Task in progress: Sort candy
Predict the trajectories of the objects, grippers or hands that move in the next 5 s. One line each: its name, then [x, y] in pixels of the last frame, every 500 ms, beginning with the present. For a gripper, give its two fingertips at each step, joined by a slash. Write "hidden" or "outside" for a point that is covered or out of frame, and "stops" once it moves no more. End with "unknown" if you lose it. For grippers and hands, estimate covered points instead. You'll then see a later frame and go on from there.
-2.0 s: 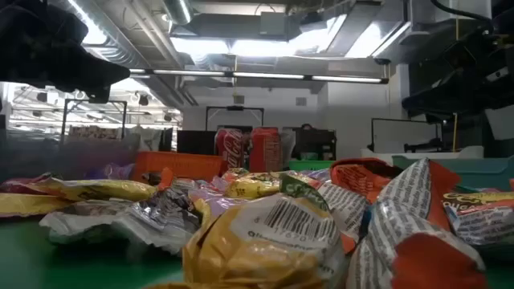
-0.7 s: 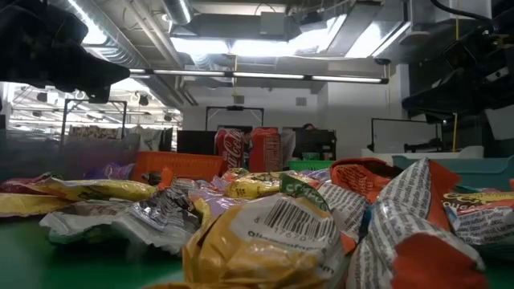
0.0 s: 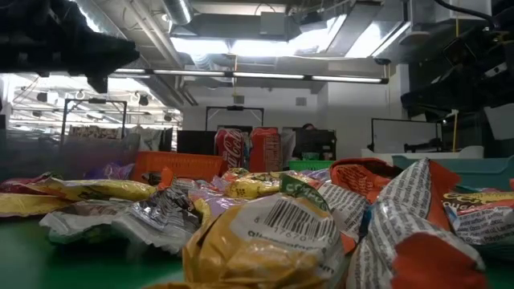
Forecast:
small yellow candy packet: [246, 177] [246, 177] [246, 177] [246, 177] [246, 177] [246, 177] [246, 177] [248, 179] [249, 173] [250, 164] [230, 128]
robot's left gripper: [139, 51]/[135, 43] [155, 38]/[149, 23] [199, 41]/[199, 31] [239, 87]/[242, 82] [241, 142]/[243, 141] [238, 155]/[240, 156] [237, 157]/[238, 158] [241, 176]/[242, 179] [243, 174]/[243, 175] [243, 156]/[243, 156] [229, 108]/[229, 108]

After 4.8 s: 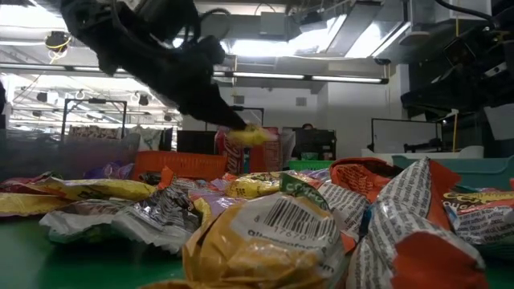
small yellow candy packet: [252, 136] [198, 116] [144, 132] hidden hidden hidden hidden hidden hidden hidden hidden
robot's left gripper: [243, 124]/[243, 124] [190, 106]/[190, 106] [143, 122]/[143, 122] [138, 121]/[142, 124] [157, 124]/[161, 123] [179, 108]/[182, 106] [184, 101]/[186, 98] [186, 98]/[188, 94] [188, 95]/[190, 92] [193, 79]/[194, 74] [193, 64]/[192, 57]
robot's right gripper: [402, 98]/[401, 98] [402, 98]/[401, 98] [402, 98]/[401, 98] [399, 79]/[399, 79] [404, 38]/[396, 48] [371, 36]/[363, 50] [345, 109]/[341, 115] [353, 162]/[347, 162] [359, 188]/[353, 186] [357, 188]/[356, 188] [353, 181]/[353, 181]

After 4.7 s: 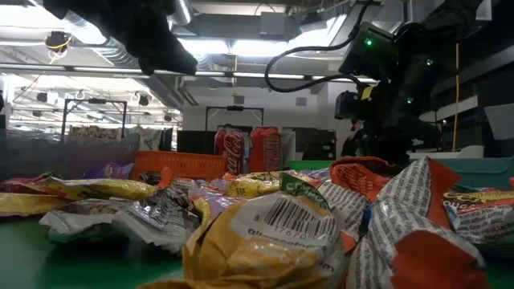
robot's left gripper: [196, 70]/[196, 63] [190, 63]/[188, 55] [213, 64]/[210, 55] [224, 72]/[221, 63] [224, 73]/[222, 60] [221, 78]/[217, 60] [205, 100]/[197, 86] [186, 161]/[174, 157] [183, 169]/[170, 167] [173, 196]/[159, 199] [170, 196]/[167, 196]
robot's right gripper: [356, 188]/[356, 187] [347, 161]/[347, 161] [381, 124]/[381, 124] [404, 127]/[404, 127] [410, 136]/[409, 133] [411, 136]/[409, 133] [410, 136]/[409, 133] [410, 136]/[409, 133] [400, 135]/[399, 131] [377, 128]/[377, 129] [352, 104]/[350, 112]

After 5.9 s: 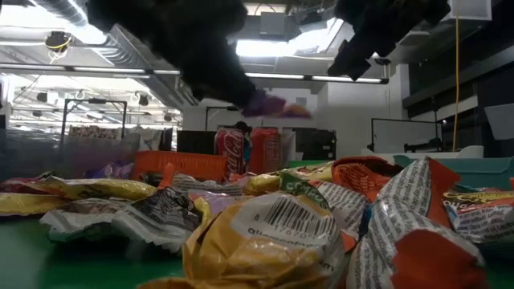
purple candy packet: [271, 106] [285, 82] [298, 57] [303, 50] [332, 70] [380, 107] [401, 124] hidden hidden hidden hidden
robot's left gripper: [265, 105]/[265, 105] [294, 60]/[294, 60] [298, 48]/[298, 47] [298, 48]/[298, 47] [295, 53]/[302, 42] [294, 54]/[302, 42] [292, 62]/[299, 51] [298, 57]/[304, 43] [275, 100]/[276, 93] [273, 127]/[268, 125] [253, 180]/[246, 183]
robot's right gripper: [337, 55]/[328, 69] [328, 40]/[319, 52] [322, 43]/[315, 52] [317, 44]/[316, 46] [335, 54]/[334, 54] [398, 104]/[398, 104] [408, 111]/[408, 110] stops

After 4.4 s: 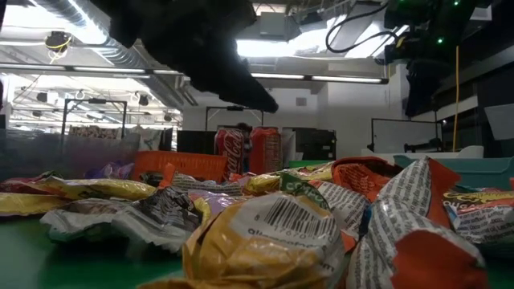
orange candy packet: [243, 183] [244, 184] [244, 185] [243, 184] [248, 154] [240, 116] [198, 129] hidden hidden hidden hidden
robot's left gripper: [275, 111]/[271, 108] [257, 176]/[251, 179] [238, 190]/[229, 193] [231, 194]/[230, 195] [241, 150]/[240, 150] [246, 100]/[247, 100] [195, 125]/[196, 125] [189, 127]/[192, 130] stops
robot's right gripper: [407, 112]/[407, 111] [406, 112]/[407, 111] [406, 112]/[407, 111] [406, 112]/[407, 111] [403, 106]/[404, 105] [387, 81]/[386, 89] [378, 56]/[374, 71] [369, 41]/[358, 58] [385, 100]/[366, 112] [401, 167]/[380, 170] [405, 197]/[385, 194]

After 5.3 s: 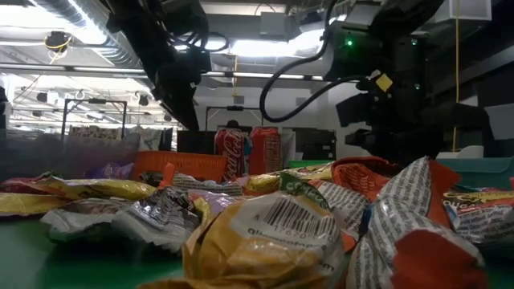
orange candy packet: hidden hidden [294, 103] [239, 71] [202, 84] [194, 110] hidden hidden hidden hidden hidden
robot's left gripper: [194, 128]/[197, 129] [199, 109]/[200, 108] [199, 49]/[198, 38] [163, 17]/outside [170, 19]/outside [166, 18]/outside [121, 20]/outside [16, 72]/outside outside outside outside
robot's right gripper: [401, 195]/[390, 194] [378, 168]/[372, 168] [288, 104]/[284, 104] [226, 56]/[226, 56] [193, 81]/[195, 80] [187, 110]/[189, 109] [189, 115]/[195, 111] [188, 111]/[196, 106] [212, 61]/[213, 61] [299, 19]/[289, 28] [362, 47]/[347, 59]

